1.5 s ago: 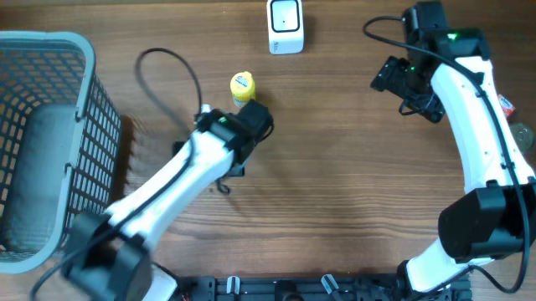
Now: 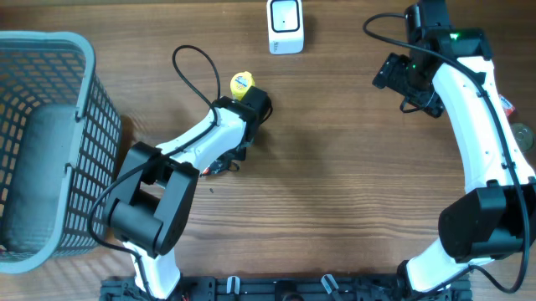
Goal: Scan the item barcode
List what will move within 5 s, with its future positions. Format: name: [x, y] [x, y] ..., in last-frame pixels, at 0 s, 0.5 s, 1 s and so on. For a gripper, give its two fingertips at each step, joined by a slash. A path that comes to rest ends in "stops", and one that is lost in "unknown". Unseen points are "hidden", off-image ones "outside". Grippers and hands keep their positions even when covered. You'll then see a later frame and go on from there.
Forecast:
black and red snack packet: [224, 160] [246, 120] [268, 81] [268, 55] [268, 29] hidden hidden hidden [269, 29] [270, 22] [317, 20]
robot's left gripper: [213, 151]/[213, 151] [272, 135]/[272, 135] [264, 89]/[264, 89] [279, 77]/[279, 77] [267, 51]/[267, 51] outside [268, 19]/[268, 19] [270, 23]/[270, 23] [270, 27]/[270, 27] [269, 28]/[269, 28] [324, 22]/[324, 22]
robot's right gripper: [386, 85]/[424, 105] [396, 82]/[437, 101] [396, 104]/[435, 120] [395, 103]/[435, 118] [408, 103]/[442, 122] [408, 101]/[440, 120] [408, 98]/[440, 117] [409, 92]/[439, 112] [409, 88]/[439, 108] [404, 101]/[432, 119] [441, 67]/[478, 95]

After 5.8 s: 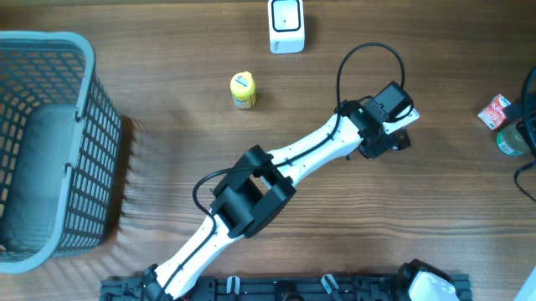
black and red snack packet: [380, 140] [380, 140] [380, 140] [380, 138] [400, 135] [502, 150] hidden [526, 180] stops
robot's left gripper: [376, 128]/[388, 144] outside/[279, 7] outside/[207, 8] outside/[199, 14] [137, 6]/[199, 24] [164, 14]/[221, 31] [182, 24]/[236, 42] [17, 47]/[95, 25] outside/[42, 98] outside/[60, 100] outside/[58, 101]
robot's right gripper: [524, 96]/outside [442, 116]/[446, 159] [370, 117]/[378, 149] [378, 129]/[384, 150] [380, 127]/[380, 128] [525, 143]/[525, 143] [524, 148]/[520, 182] [327, 79]/[368, 88] [252, 49]/[292, 41] [223, 83]/[257, 72] [225, 97]/[250, 88]

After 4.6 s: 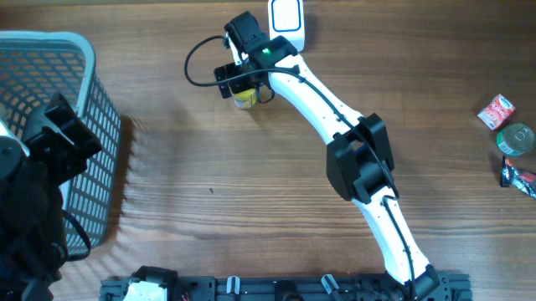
small yellow bottle: [243, 90] [243, 90] [271, 113] [295, 104] [313, 140] [315, 152] [315, 153] hidden [317, 150] hidden [317, 150]
robot's right gripper: [221, 86]/[254, 74] [229, 95]/[248, 88] [261, 116]/[278, 107] [277, 117]/[297, 108] [307, 133]/[333, 131] [317, 155]/[332, 171] [316, 149]/[320, 170] [304, 122]/[330, 154] [289, 160]/[321, 129] [309, 163]/[327, 127] [308, 163]/[324, 134]

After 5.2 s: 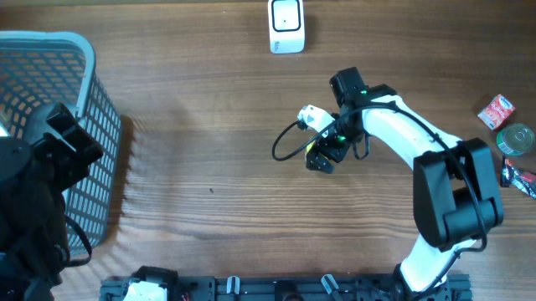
small yellow bottle: [317, 150] [319, 142] [329, 145] [330, 146] [331, 147] [332, 147] [331, 147] [331, 148] [331, 148] [331, 148] [326, 158]
robot's right gripper: [309, 167]/[325, 140] [312, 152]/[324, 138] [316, 148]/[352, 154] [320, 155]/[356, 147] [310, 153]/[335, 126] [317, 159]/[334, 140] [317, 148]/[342, 150] [317, 144]/[355, 152] [314, 150]/[346, 128] [315, 158]/[340, 143] [320, 157]/[339, 152]

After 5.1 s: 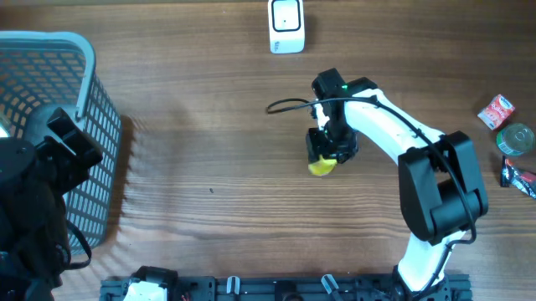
small yellow bottle: [325, 161] [290, 167] [282, 157] [279, 103] [281, 56] [286, 21] [280, 12] hidden [434, 80] [471, 115] [492, 139]
robot's left gripper: outside/[60, 115] [0, 156]/[68, 117] [6, 158]/[72, 120] [7, 159]/[73, 120] [7, 160]/[73, 121] [9, 158]/[75, 120] [8, 155]/[75, 118] [4, 162]/[72, 125] [6, 162]/[73, 125] [37, 149]/[100, 117] [48, 135]/[109, 104]
robot's right gripper: [312, 161]/[331, 159] [266, 161]/[279, 175] [260, 152]/[271, 172] [251, 92]/[259, 94] [289, 34]/[308, 31] [287, 18]/[306, 15] [268, 18]/[287, 12] [271, 9]/[291, 1] [405, 66]/[428, 73] [475, 131]/[493, 148] [469, 129]/[499, 159]

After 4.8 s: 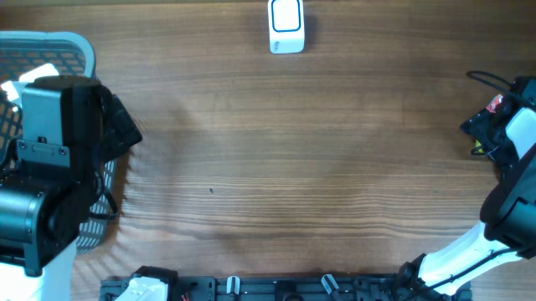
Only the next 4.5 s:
robot's left gripper: [50, 142]/[111, 113] outside outside outside/[33, 295] outside/[6, 286] [82, 167]/[146, 171] [116, 148]/[166, 151] [139, 160]/[181, 160] [138, 164]/[179, 159] [130, 163]/[173, 158]
robot's right gripper: [475, 134]/[503, 163] [512, 30]/outside [521, 134]/outside outside [480, 187]/outside [403, 149]/[445, 144] [403, 150]/[440, 156] stops

